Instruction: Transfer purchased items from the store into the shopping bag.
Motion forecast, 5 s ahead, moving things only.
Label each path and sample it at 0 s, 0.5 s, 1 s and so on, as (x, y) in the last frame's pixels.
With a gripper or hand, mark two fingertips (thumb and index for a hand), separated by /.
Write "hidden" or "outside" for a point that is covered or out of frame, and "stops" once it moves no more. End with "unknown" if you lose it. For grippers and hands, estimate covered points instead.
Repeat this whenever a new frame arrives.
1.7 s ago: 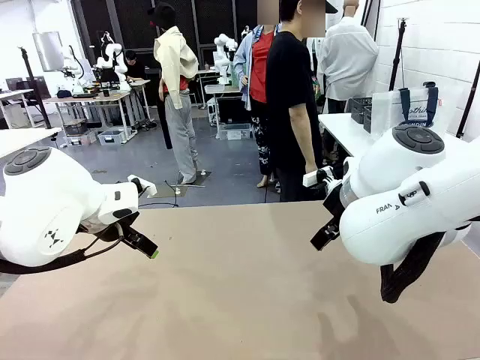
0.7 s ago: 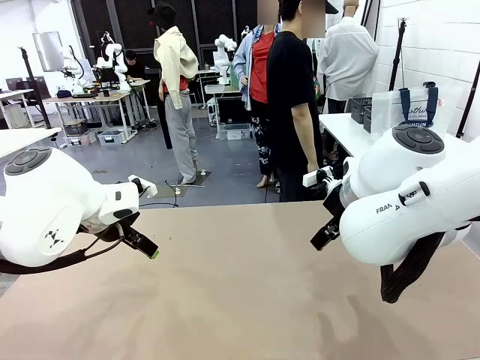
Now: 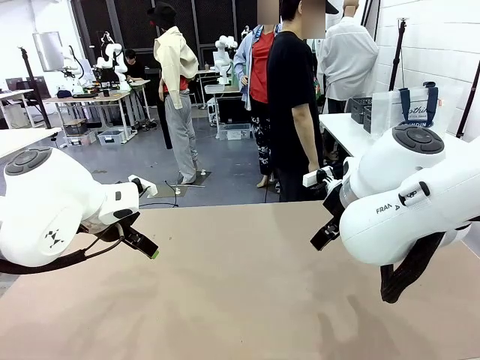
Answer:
translucent shopping bag with navy handles: (415, 122) (415, 122) (415, 122) (409, 120) (387, 120) (364, 120) (331, 134) (285, 168) (255, 201) (247, 223) (247, 226)
hand on the left: (323, 177)/(318, 184) (350, 150)/(346, 158) (377, 124)/(374, 131) (372, 121)/(371, 127) (349, 121)/(347, 127) (325, 121)/(324, 127) (301, 127)/(300, 134) (271, 144)/(271, 154) (240, 171)/(243, 182) (231, 187)/(234, 198) (237, 178)/(240, 190)
hand on the right: outside outside outside (326, 136)/(323, 141) outside outside outside (301, 167)/(302, 179) (280, 199)/(288, 215) (282, 209)/(287, 222) (303, 186)/(308, 197)
robot's left gripper: (155, 256)/(131, 241) (155, 256)/(131, 241) (155, 256)/(131, 241) (155, 256)/(132, 241) (156, 256)/(132, 241) (156, 256)/(132, 241) (156, 256)/(132, 241) (156, 256)/(132, 241) (156, 256)/(132, 241) (156, 256)/(132, 241) (173, 245)/(148, 234)
robot's right gripper: (340, 229)/(315, 247) (340, 229)/(315, 247) (340, 229)/(315, 247) (340, 229)/(315, 247) (340, 229)/(315, 247) (340, 229)/(315, 247) (340, 229)/(315, 247) (340, 229)/(315, 247) (340, 229)/(315, 247) (340, 229)/(315, 247) (328, 229)/(301, 243)

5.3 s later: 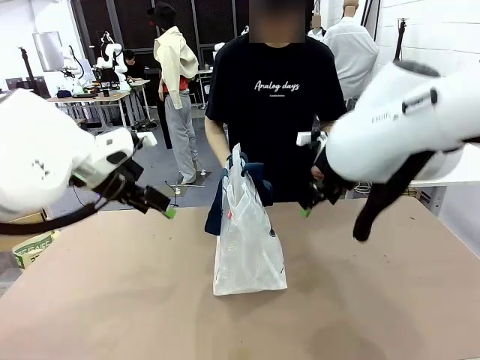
dark gray plastic basket: hidden (397, 120) (397, 120) (397, 120) (397, 120) (397, 120) (397, 120) (397, 120) (397, 120) (395, 119) (404, 106)
hand on the left: (240, 173)/(243, 184) (260, 181)/(255, 191) (271, 181)/(262, 191) (286, 184)/(280, 193) (328, 163)/(325, 172) (357, 141)/(352, 150) (369, 129)/(361, 138) (379, 120)/(373, 128) (383, 119)/(389, 126) (383, 117)/(388, 124) (391, 108)/(396, 115)
hand on the right: (315, 172)/(321, 182) (318, 181)/(326, 191) (315, 188)/(321, 197) outside outside (365, 110)/(360, 117) (370, 110)/(365, 115) (372, 109)/(370, 113) outside outside (373, 97)/(376, 103)
robot's left gripper: (173, 217)/(149, 212) (183, 165)/(159, 167) (190, 162)/(166, 163) (222, 158)/(195, 165) (235, 163)/(209, 172) (235, 168)/(209, 178) (235, 171)/(210, 181) (237, 172)/(212, 182) (235, 173)/(210, 183) (228, 184)/(203, 193) (226, 185)/(202, 195)
robot's right gripper: (329, 204)/(301, 215) (310, 148)/(280, 154) (305, 142)/(275, 148) (287, 153)/(256, 155) (275, 155)/(244, 154) (269, 163)/(239, 160) (268, 161)/(238, 158) (266, 158)/(236, 155) (266, 172)/(237, 169) (275, 177)/(246, 174) (280, 178)/(251, 178)

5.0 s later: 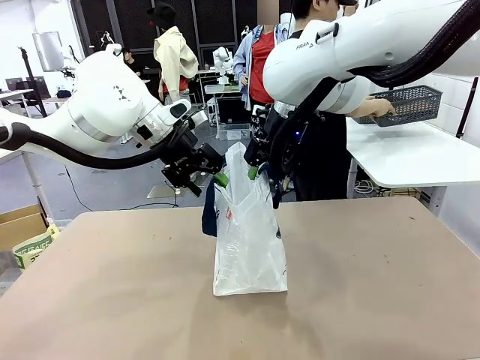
translucent shopping bag with navy handles: (247, 226) (246, 224) (241, 221) (239, 220) stops
dark gray plastic basket: (404, 106) (419, 113) (427, 128) (407, 154) (386, 179) (365, 204) (368, 216) (372, 228) (373, 236) stops
brown spiral notebook: hidden hidden hidden hidden hidden (361, 210) (365, 222) (368, 234) (370, 241) (370, 241) (358, 241)
small tape roll in red packaging: hidden hidden hidden hidden hidden (334, 201) (335, 213) (335, 224) (336, 231) (336, 231) hidden
hand on the left: (391, 108)/(396, 115) (392, 112)/(400, 122) (388, 120)/(396, 133) (360, 133)/(368, 146) (333, 146)/(341, 160) (306, 160)/(313, 173) (311, 172)/(314, 187) (316, 183)/(314, 201) (318, 179)/(310, 197) (324, 164)/(313, 174) (329, 168)/(316, 176)
hand on the right: (373, 97)/(376, 103) (383, 101)/(386, 106) (389, 110)/(393, 116) (373, 127)/(379, 135) (358, 144)/(366, 154) (343, 161)/(353, 173) (344, 169)/(353, 179) (346, 177)/(354, 185) (353, 169)/(367, 168) (367, 235)/(397, 241) (367, 243)/(401, 244)
robot's left gripper: (226, 185)/(202, 195) (223, 189)/(209, 194) (199, 188)/(198, 188) (169, 204)/(169, 204) (168, 193)/(168, 193) (172, 193)/(172, 193) (176, 199)/(175, 199) stops
robot's right gripper: (280, 178)/(251, 178) (273, 183)/(255, 183) (274, 182)/(272, 182) (297, 181)/(296, 181) (297, 181)/(297, 181) (296, 183)/(296, 183) (293, 185)/(293, 185) stops

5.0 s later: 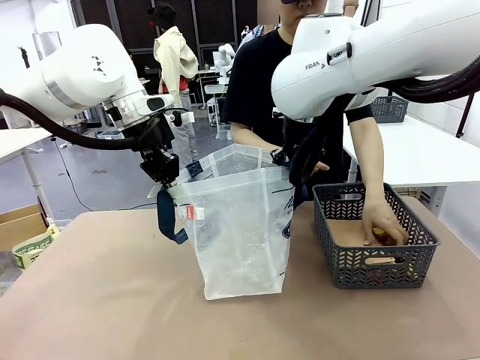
brown spiral notebook: (358, 241) (353, 223) (345, 215) (341, 213) (343, 209) (339, 199) (311, 166) (283, 133) (263, 137) (250, 165) (239, 199)
black stapler: hidden (373, 248) (373, 248) (370, 246) (362, 239) (357, 228) (366, 198) (374, 169) hidden hidden hidden
yellow utility knife: hidden (376, 261) (376, 261) (374, 257) (371, 247) (370, 233) (376, 204) (383, 175) hidden hidden hidden
hand on the left: (329, 168)/(316, 176) (339, 176)/(339, 191) (329, 182)/(329, 199) (326, 180)/(327, 196) (326, 178)/(328, 193) (321, 171)/(323, 186) (296, 146)/(297, 159) (271, 121)/(270, 133) (251, 125)/(247, 136) (235, 150)/(225, 159) (223, 166)/(209, 176)
hand on the right: (367, 243)/(401, 244) (374, 218)/(389, 228) (375, 225)/(387, 238) (366, 244)/(380, 252) (366, 235)/(380, 245) (365, 221)/(380, 234) (366, 191)/(383, 206) (367, 160)/(385, 179) outside outside outside

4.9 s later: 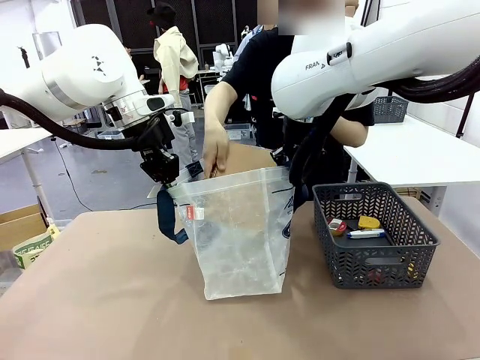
brown spiral notebook: (239, 188) (241, 245) (241, 247) stops
black stapler: hidden (273, 96) (224, 141) (246, 234) (254, 272) stops
yellow tape measure: (368, 223) (368, 223) (368, 223) (368, 223) (368, 223) hidden hidden hidden (335, 133) (287, 129) (239, 180)
white and blue marker: (366, 234) (366, 234) (366, 234) (366, 234) (366, 234) hidden hidden hidden (343, 132) (295, 139) (247, 146)
red-handled tool: (373, 274) (373, 274) (373, 274) (373, 274) (373, 274) (373, 274) hidden hidden hidden hidden (222, 157)
hand on the left: (222, 169)/(208, 178) (226, 155)/(212, 169) (226, 111)/(216, 125) (253, 129)/(249, 140) (285, 135)/(283, 147) (344, 212)/(352, 222) (355, 228)/(365, 237) (331, 189)/(335, 200) (307, 151)/(305, 163) (263, 134)/(258, 149) (225, 148)/(216, 162)
hand on the right: outside (269, 85)/(273, 106) (217, 123)/(233, 153) (243, 99)/(239, 122) (316, 150)/(319, 164) (359, 208)/(370, 217) (363, 208)/(373, 216) (353, 176)/(359, 186) (343, 143)/(345, 155) (292, 132)/(296, 148) (242, 141)/(244, 160)

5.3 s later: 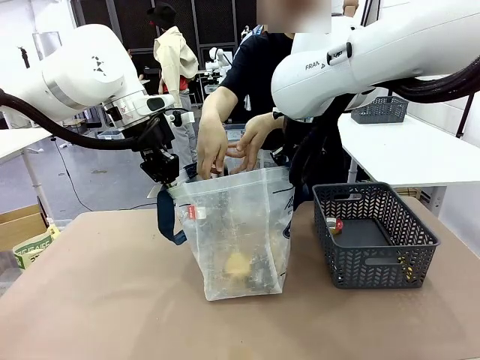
yellow tape measure: (238, 265) (237, 273) (236, 278) stops
small tape roll in red packaging: (335, 225) (335, 225) (335, 225) hidden (355, 238) (357, 239) (359, 240) (362, 242) (354, 219) (339, 181) (327, 150)
yellow and black tool: (405, 266) (405, 266) (405, 266) (405, 266) (405, 266) hidden hidden hidden hidden hidden (375, 121)
hand on the left: (220, 170)/(206, 179) (268, 148)/(263, 159) (315, 177)/(318, 189) (333, 224)/(344, 232) (348, 232)/(350, 241) (358, 236)/(354, 247) (359, 237)/(356, 249) (360, 237)/(358, 250) (354, 214)/(352, 226) (345, 173)/(341, 185) (337, 141)/(333, 153)
hand on the right: (237, 149)/(232, 173) (312, 175)/(318, 192) (363, 205)/(376, 217) (369, 218)/(387, 232) (379, 233)/(402, 243) (377, 236)/(397, 243) (365, 222)/(378, 233) (352, 207)/(359, 222) (352, 182)/(356, 198) (360, 150)/(363, 165) (367, 124)/(368, 138)

